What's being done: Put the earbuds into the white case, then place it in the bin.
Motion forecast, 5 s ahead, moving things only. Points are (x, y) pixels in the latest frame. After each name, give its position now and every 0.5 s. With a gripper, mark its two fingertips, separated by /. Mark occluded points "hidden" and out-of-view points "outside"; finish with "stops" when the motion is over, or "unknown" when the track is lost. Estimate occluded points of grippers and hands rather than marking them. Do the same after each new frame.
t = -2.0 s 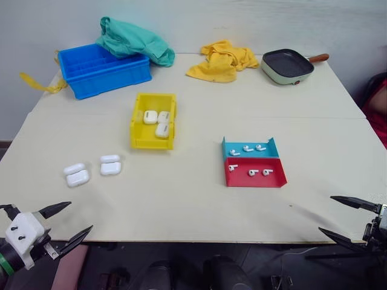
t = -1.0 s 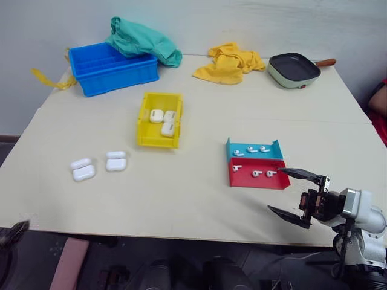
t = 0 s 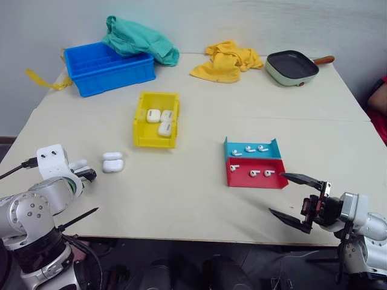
white earbud charging case: (79, 170) (79, 170) (78, 171) (129, 151) (208, 165) (216, 188) (212, 196) (213, 198) (214, 199) stops
white earbud: (269, 173) (269, 173) (268, 172) (277, 176) (275, 174) (276, 175) (281, 175) (278, 174) (276, 173) stops
white earbud: (262, 149) (262, 149) (260, 148) (271, 151) (268, 149) (270, 150) (275, 150) (271, 149) stops
left gripper: (65, 173)/(95, 175) (68, 171)/(99, 170) (68, 176)/(92, 173) (122, 148)/(140, 160) (205, 156)/(218, 184) (212, 176)/(225, 206) (209, 183)/(221, 213) (209, 184)/(222, 214) (211, 186)/(223, 217) stops
right gripper: (280, 174)/(268, 208) (281, 176)/(269, 211) (283, 179)/(271, 213) (300, 183)/(288, 215) (320, 193)/(305, 220) (291, 152)/(284, 182) (274, 164)/(275, 178) (277, 167)/(277, 179) (275, 167)/(275, 178) (274, 167)/(273, 177) (272, 168)/(272, 176)

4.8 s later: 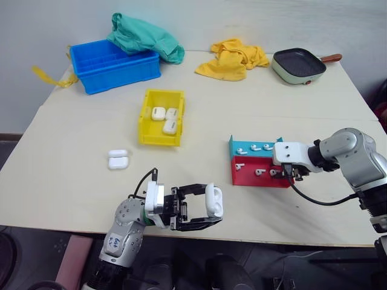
white earbud charging case: (214, 201) (213, 201) (214, 196) (218, 179) (224, 166) (229, 164) (227, 162) (226, 161) (205, 178) (210, 179) (211, 179)
white earbud: (275, 172) (276, 172) (279, 168) (272, 151) (250, 138) (236, 145) (234, 150) (232, 154) (209, 171) (214, 172) (215, 173)
left gripper: (210, 188)/(223, 219) (210, 188)/(222, 219) (211, 182)/(222, 214) (215, 167)/(226, 199) (220, 156)/(232, 186) (225, 154)/(237, 185) (224, 153)/(236, 184) (223, 151)/(235, 182) (202, 168)/(213, 195) (207, 169)/(219, 196) (207, 169)/(219, 197)
right gripper: (272, 167)/(272, 176) (273, 169)/(272, 176) (275, 165)/(274, 171) (268, 145)/(266, 154) (247, 129)/(243, 141) (234, 136)/(230, 148) (249, 135)/(240, 160) (263, 134)/(249, 172) (330, 166)/(314, 192) (282, 141)/(277, 153) (266, 138)/(266, 147)

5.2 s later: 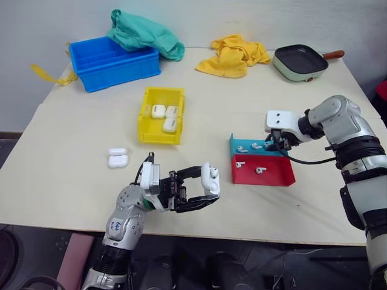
white earbud charging case: (210, 179) (212, 181) (212, 181) (212, 181) (212, 181) (212, 181) (212, 181) (213, 176) (217, 167) (221, 162) (222, 162)
white earbud: (214, 173) (216, 174) (215, 173) (216, 173) (216, 173) (216, 173) (216, 173) (217, 169) (221, 160) (226, 156) (227, 156)
white earbud: (269, 145) (267, 145) (264, 144) (264, 144) (264, 144) (264, 144) (265, 143) (270, 135) (265, 131) (241, 152) (231, 163)
left gripper: (207, 169)/(219, 197) (209, 171)/(221, 199) (209, 170)/(221, 198) (209, 170)/(221, 198) (209, 170)/(221, 198) (209, 170)/(221, 198) (209, 170)/(221, 198) (210, 166)/(223, 193) (213, 157)/(226, 184) (217, 153)/(229, 181) (219, 153)/(231, 181)
right gripper: (265, 140)/(266, 149) (267, 141)/(267, 150) (264, 140)/(264, 149) (263, 140)/(263, 148) (262, 139)/(262, 148) (262, 140)/(262, 147) (263, 140)/(263, 146) (269, 131)/(267, 138) (266, 127)/(261, 136) (244, 149)/(236, 159) (234, 159)/(226, 169)

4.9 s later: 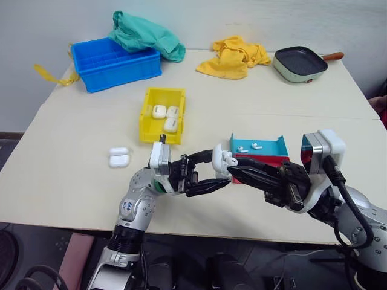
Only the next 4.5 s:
white earbud charging case: (222, 162) (223, 164) (217, 168) (224, 179) (212, 173) (221, 181) (223, 184) (194, 126) (165, 102) (153, 121)
white earbud: (227, 155) (228, 157) (218, 159) hidden hidden hidden hidden hidden hidden hidden
white earbud: (232, 163) (227, 166) (218, 170) hidden (215, 177) hidden hidden hidden hidden hidden
left gripper: (218, 153)/(230, 181) (220, 155)/(232, 182) (215, 159)/(223, 184) (225, 169)/(229, 194) (212, 163)/(218, 187) (222, 170)/(226, 196) (224, 172)/(227, 197) (188, 120)/(203, 135) (157, 99)/(175, 106) (137, 113)/(156, 128)
right gripper: (235, 158)/(227, 168) (230, 161)/(223, 172) (249, 172)/(248, 188) (228, 171)/(228, 174) (256, 177)/(256, 180) (226, 176)/(225, 179) (230, 182)/(230, 185) (285, 162)/(272, 176) (304, 146)/(277, 172) (298, 149)/(274, 178)

